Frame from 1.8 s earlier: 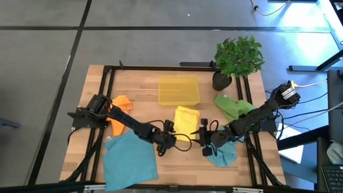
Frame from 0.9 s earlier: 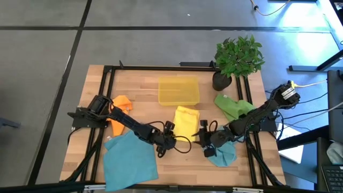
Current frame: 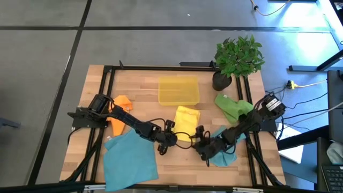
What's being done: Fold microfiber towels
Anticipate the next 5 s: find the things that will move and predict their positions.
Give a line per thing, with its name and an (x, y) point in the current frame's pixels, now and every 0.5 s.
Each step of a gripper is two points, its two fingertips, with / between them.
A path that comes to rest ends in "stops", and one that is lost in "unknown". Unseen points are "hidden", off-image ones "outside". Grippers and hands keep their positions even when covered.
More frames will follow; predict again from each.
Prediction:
yellow towel: (186, 124) (186, 124) (186, 124) (184, 126) (179, 143) (178, 146) (178, 145) (177, 145) (176, 145) stops
robot's left gripper: (175, 137)/(175, 137) (175, 137)/(175, 137) (175, 137)/(175, 137) (174, 140)/(174, 140) (170, 159)/(170, 159) (171, 160)/(171, 160) (172, 167)/(172, 167) (172, 155)/(172, 155) (167, 166)/(167, 166) (166, 149)/(166, 149) (165, 149)/(165, 149)
robot's right gripper: (192, 144)/(191, 136) (193, 140)/(193, 134) (194, 139)/(193, 134) (192, 140)/(192, 139) (190, 158)/(189, 158) (190, 154)/(190, 154) (189, 156)/(189, 156) (187, 143)/(187, 143) (187, 158)/(187, 157) (185, 142)/(185, 142) (183, 137)/(184, 134)

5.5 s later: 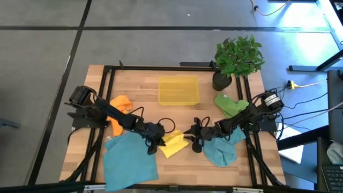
robot's left gripper: (166, 145)/(166, 145) (163, 138)/(163, 141) (166, 138)/(165, 142) (166, 137)/(167, 141) (167, 134)/(167, 138) (167, 134)/(167, 138) (176, 125)/(176, 129) (177, 123)/(177, 127) (176, 123)/(176, 128) (172, 130)/(172, 134) (171, 131)/(172, 134)
robot's right gripper: (183, 138)/(183, 134) (184, 137)/(184, 133) (183, 139)/(183, 135) (180, 136)/(180, 133) (179, 134)/(179, 130) (181, 147)/(180, 141) (181, 146)/(180, 136) (182, 149)/(180, 139) (178, 154)/(176, 144) (178, 154)/(176, 145) (177, 151)/(175, 142)

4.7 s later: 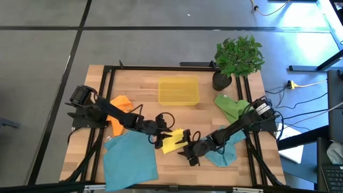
yellow towel: (174, 141) (173, 140) (173, 138) (172, 137) (172, 137) (172, 137) (172, 137) (172, 132) (172, 110) (177, 82) (180, 73)
robot's left gripper: (172, 132)/(172, 136) (170, 129)/(171, 132) (170, 128)/(170, 132) (170, 129)/(170, 132) (170, 129)/(171, 132) (173, 126)/(173, 129) (173, 126)/(173, 130) (173, 125)/(173, 129) (170, 122)/(169, 127) (165, 119)/(165, 124) (166, 118)/(166, 122)
robot's right gripper: (178, 153)/(175, 144) (178, 149)/(176, 141) (178, 143)/(176, 135) (177, 141)/(176, 135) (177, 139)/(177, 138) (177, 139)/(176, 138) (176, 139)/(176, 138) (177, 137)/(176, 136) (175, 117)/(175, 117) (182, 82)/(182, 81) (183, 74)/(184, 73)

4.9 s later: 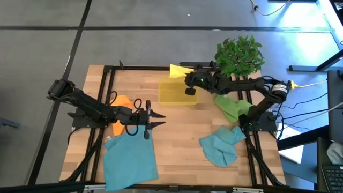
yellow towel: (180, 71) (177, 79) (176, 88) (176, 89) (176, 95) (176, 97) (177, 99) (178, 101) stops
yellow plastic container: (178, 91) (178, 91) (180, 94) (180, 95) (181, 99) stops
robot's right gripper: (184, 74)/(184, 74) (181, 82)/(182, 82) (181, 91)/(181, 90) (181, 92)/(181, 90) (182, 99)/(182, 96) (182, 103)/(181, 99) (182, 108)/(181, 103) (184, 110)/(182, 101) (186, 129)/(184, 121) (186, 128)/(185, 120) (184, 126)/(182, 119)

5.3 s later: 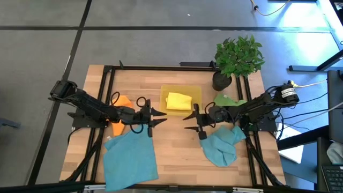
yellow towel: (179, 102) (179, 102) (177, 99) (177, 91) (177, 91) (176, 89) (176, 86) stops
yellow plastic container: (181, 100) (181, 100) (179, 98) (179, 90) (179, 90) (179, 87) (178, 84) stops
robot's left gripper: (167, 115)/(167, 119) (167, 115)/(167, 119) (166, 116)/(167, 120) (167, 115)/(167, 119) (166, 116)/(167, 120) (166, 114)/(167, 119) (166, 116)/(166, 120) (166, 115)/(166, 120) (155, 116)/(156, 120) (145, 123)/(146, 127) (147, 125)/(148, 129)
robot's right gripper: (184, 129)/(183, 121) (183, 128)/(182, 120) (182, 118)/(183, 111) (177, 110)/(179, 103) (172, 113)/(173, 106) (167, 107)/(169, 101) (160, 116)/(160, 111) (167, 126)/(167, 124) (180, 135)/(180, 133) (185, 135)/(185, 133) (186, 131)/(186, 129)

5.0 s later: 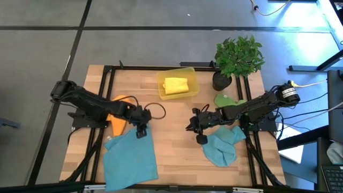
flat teal towel: (130, 157) (130, 157) (130, 157) (130, 157) (135, 153) (146, 147) (149, 145) (154, 141) stops
robot's left gripper: (146, 123)/(147, 127) (147, 121)/(148, 125) (147, 125)/(148, 128) (146, 130)/(146, 130) (155, 122)/(155, 122) (160, 116)/(160, 116) (162, 115)/(162, 115) (165, 109)/(165, 109) (162, 108)/(162, 108) stops
robot's right gripper: (186, 131)/(186, 129) (186, 131)/(186, 129) (186, 131)/(186, 129) (186, 131)/(186, 129) (184, 130)/(184, 128) (178, 135)/(178, 129) (173, 139)/(172, 132) (172, 147)/(171, 140) (178, 153)/(177, 148) (184, 152)/(183, 150) (186, 146)/(186, 146)

